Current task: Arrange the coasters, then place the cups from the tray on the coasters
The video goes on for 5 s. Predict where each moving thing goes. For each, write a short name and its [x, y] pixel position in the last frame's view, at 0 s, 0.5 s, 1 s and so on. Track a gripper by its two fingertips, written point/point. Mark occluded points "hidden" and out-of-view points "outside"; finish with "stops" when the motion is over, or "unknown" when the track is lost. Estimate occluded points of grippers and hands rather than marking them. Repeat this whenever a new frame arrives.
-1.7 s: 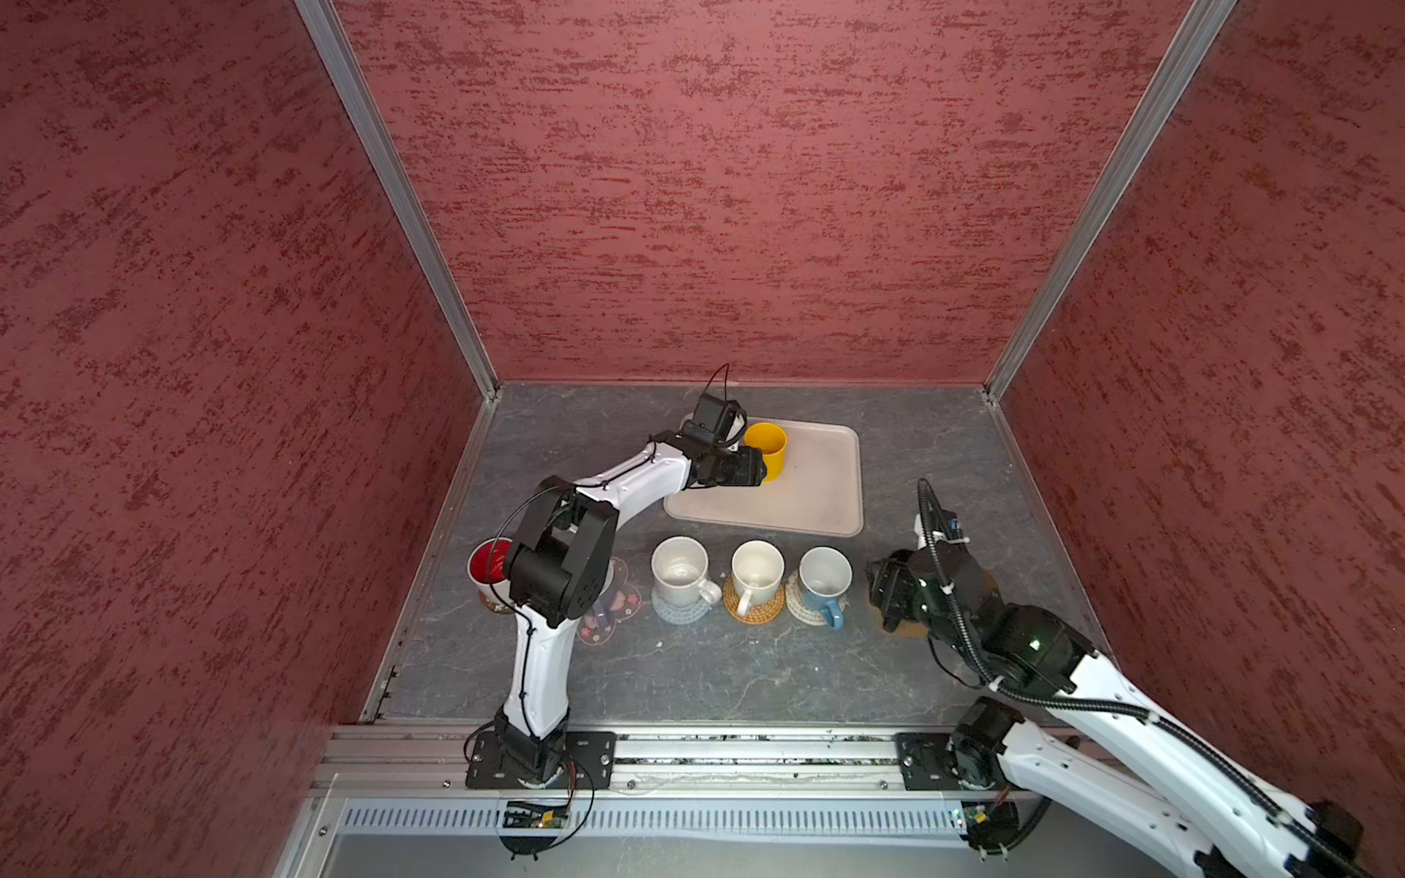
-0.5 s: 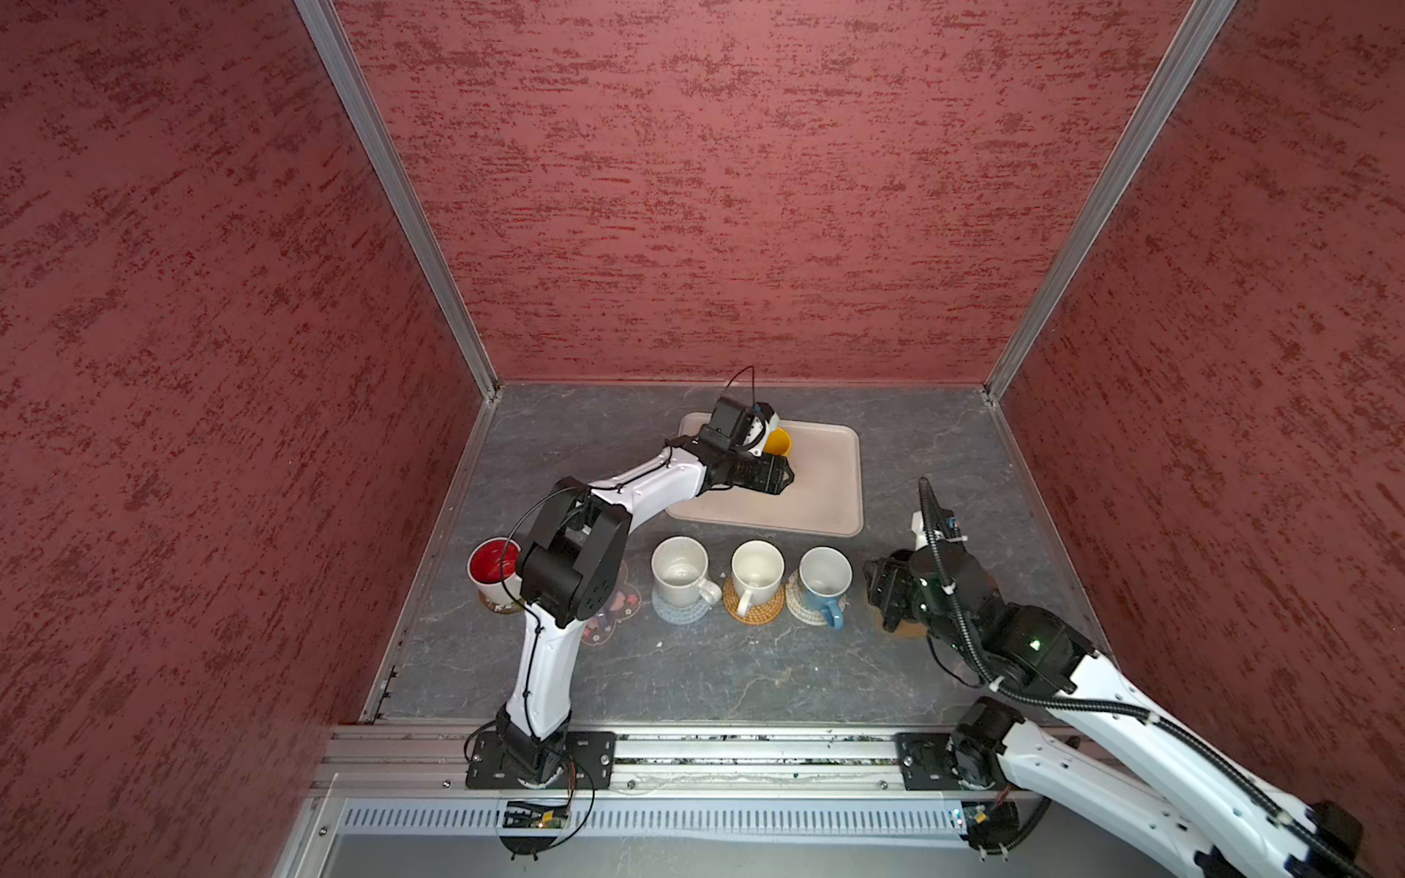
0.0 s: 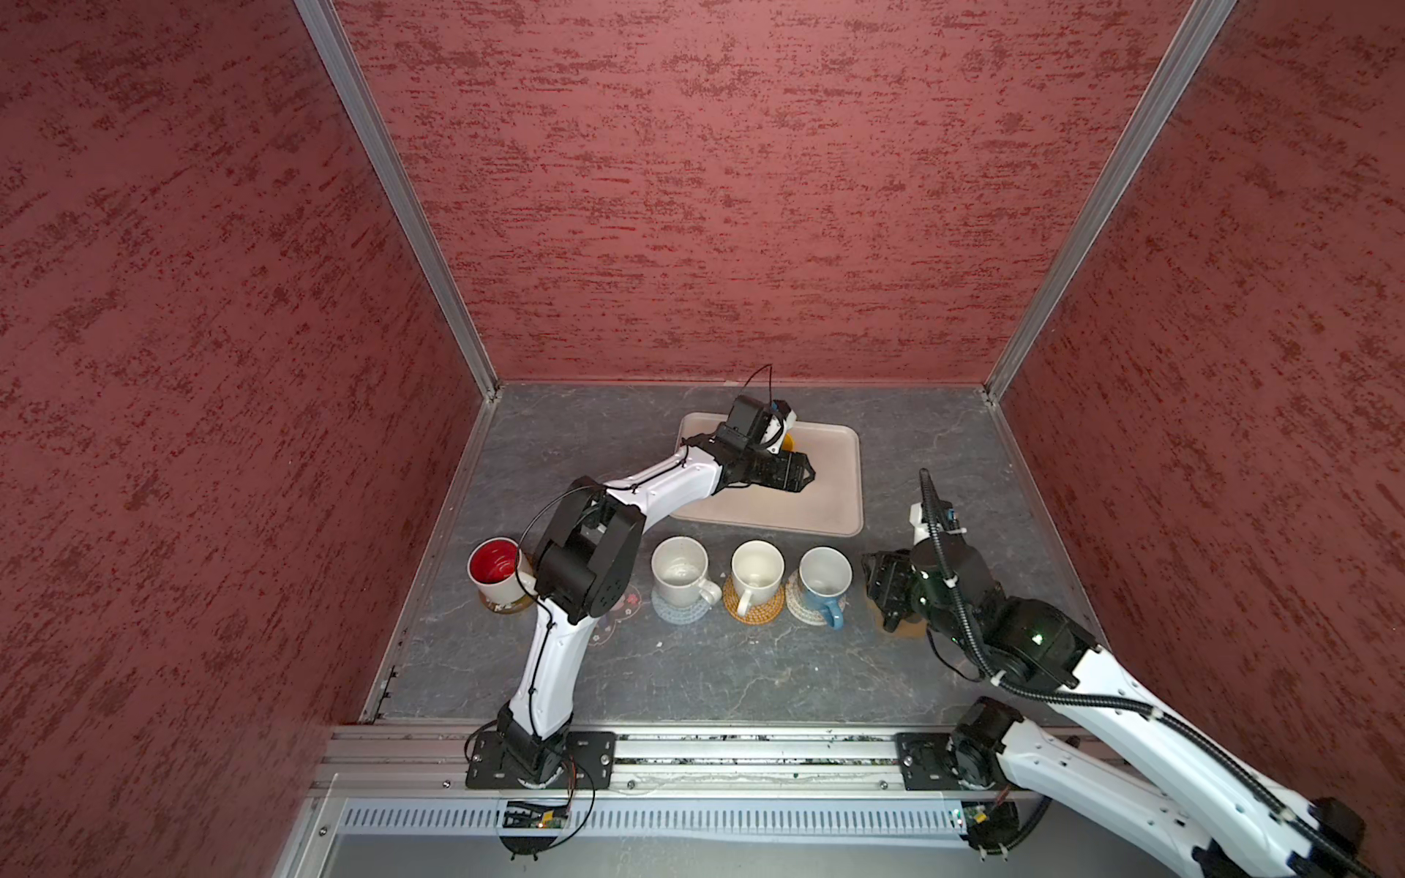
yellow mug: [771, 457] [771, 457] [771, 457] [771, 457] [771, 457] [771, 455] [779, 450] [797, 444] [822, 441] [894, 456] [947, 484]
robot's left gripper: [780, 469]/[813, 475] [738, 442]/[781, 447] [673, 472]/[723, 475] [650, 518]/[701, 518] [651, 530]/[700, 529] [652, 530]/[701, 529] [655, 535]/[704, 533] [671, 518]/[721, 518] [689, 506]/[739, 508] [725, 497]/[774, 500] [744, 493]/[791, 497]
robot's right gripper: [862, 559]/[902, 564] [843, 498]/[883, 496] [804, 464]/[838, 458] [782, 465]/[812, 459] [775, 471]/[800, 466] [779, 477]/[792, 474] [783, 476]/[790, 475] [794, 471]/[801, 470] [827, 468]/[835, 468] [895, 484]/[904, 486] [942, 512]/[950, 516]

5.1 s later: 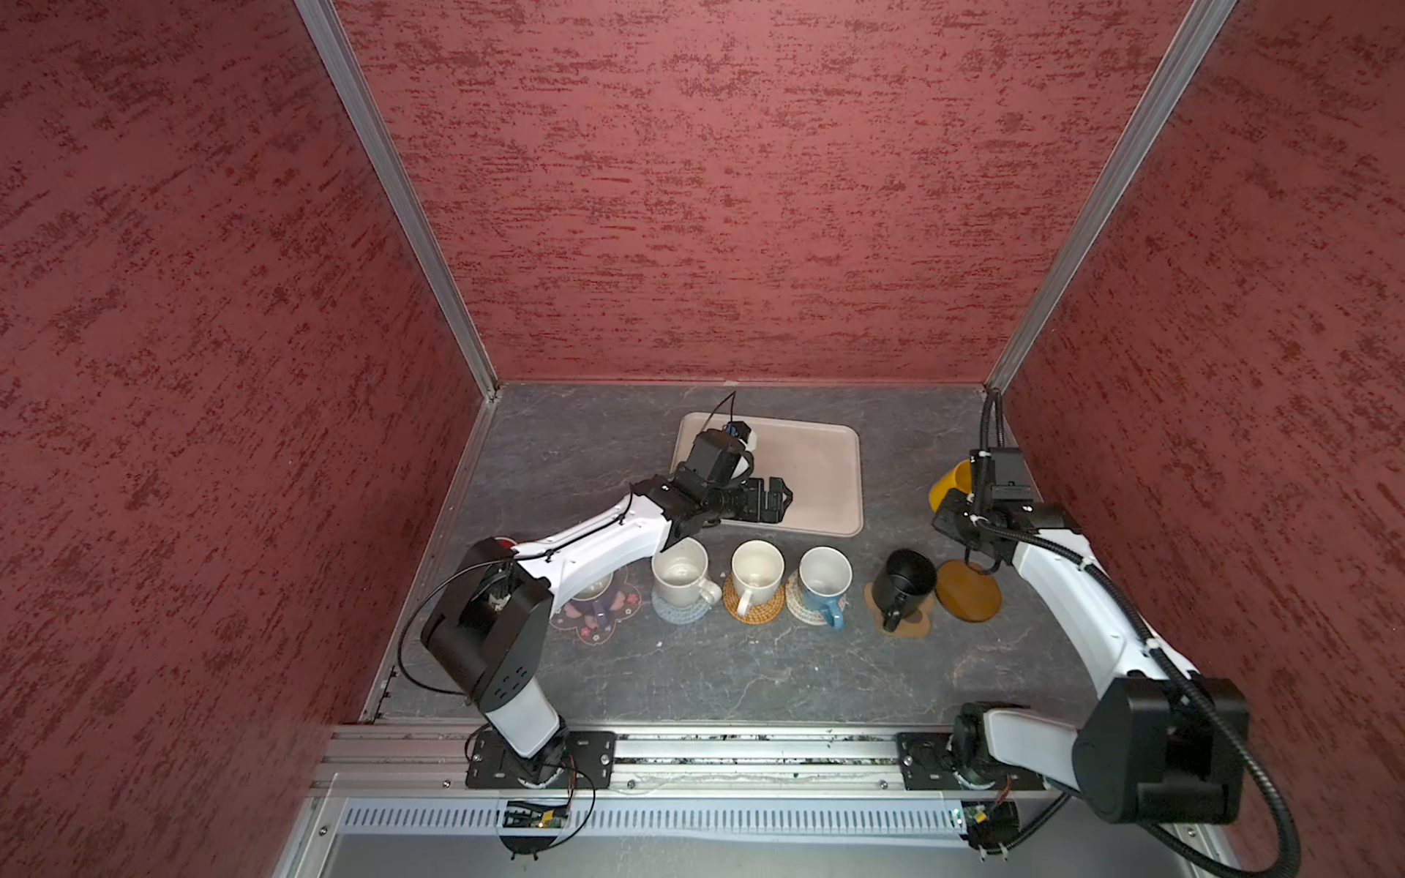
yellow mug: [955, 492] [973, 527] [974, 552] [975, 568] [975, 571] stops
robot's left gripper: [744, 493]/[791, 497] [738, 502]/[785, 506] [734, 506]/[780, 509] [733, 510]/[778, 513] [730, 514]/[775, 515] [728, 513]/[773, 515] stops
robot's right gripper: [950, 518]/[958, 523] [965, 550]/[973, 556] [965, 578]/[973, 584] [966, 588]/[973, 595] [964, 589]/[971, 595] [966, 590]/[973, 597] [959, 594]/[967, 600] [956, 595]/[964, 601] [952, 592]/[967, 606] [950, 587]/[972, 609] [952, 579]/[979, 607]

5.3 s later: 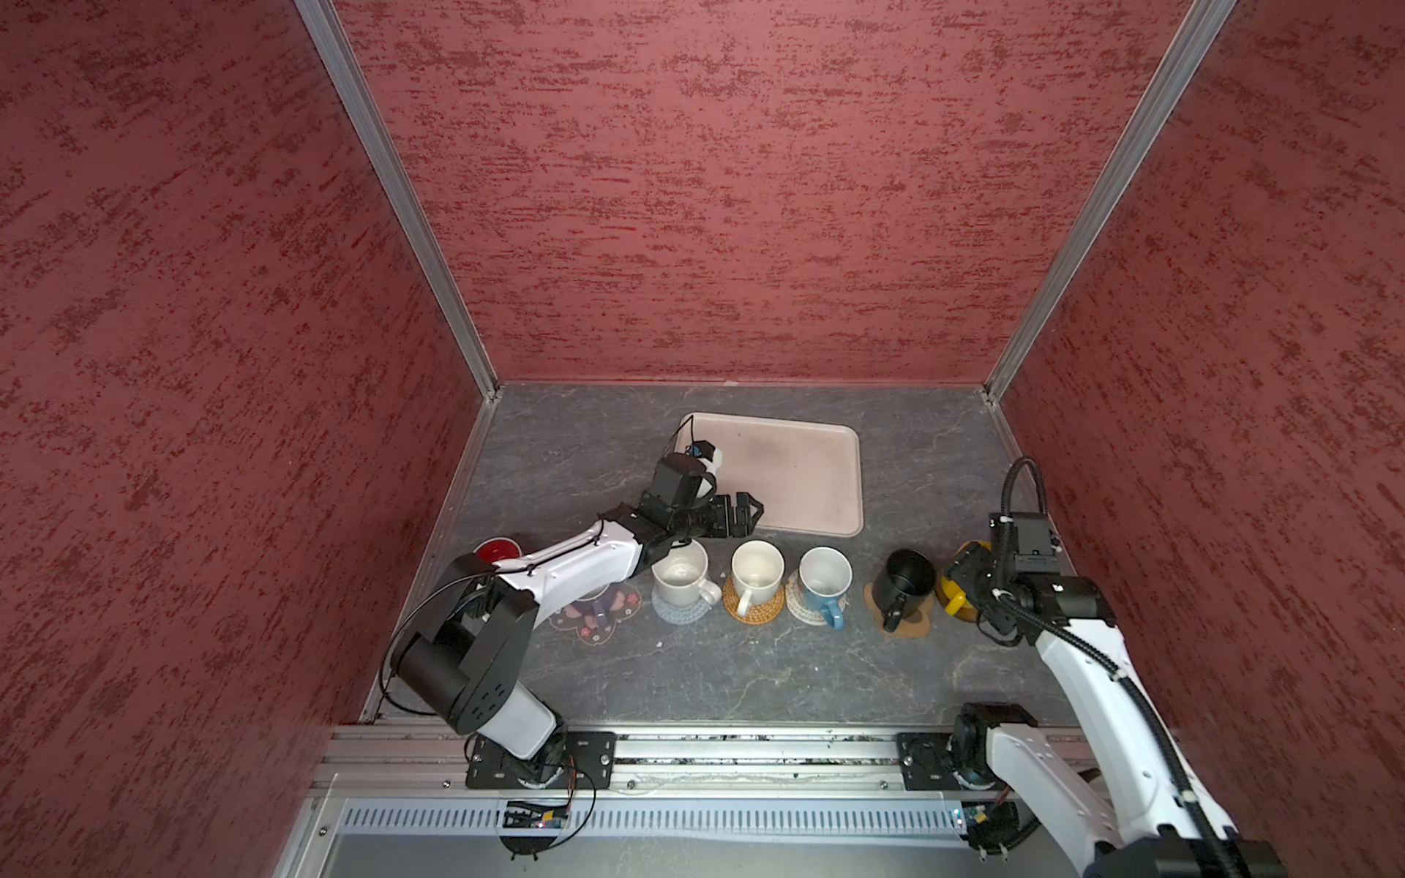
robot's left gripper: [717, 508]/[762, 509] [697, 495]/[743, 493] [640, 468]/[689, 458] [560, 449]/[612, 433] [552, 465]/[604, 458] [560, 469]/[609, 466] [563, 484]/[612, 482] [555, 488]/[605, 486] stops
robot's right gripper: [953, 565]/[988, 600] [953, 506]/[999, 541] [926, 431]/[974, 454] [901, 437]/[947, 447] [900, 450]/[949, 455] [900, 453]/[950, 457] [907, 450]/[959, 455] [907, 478]/[959, 483] stops

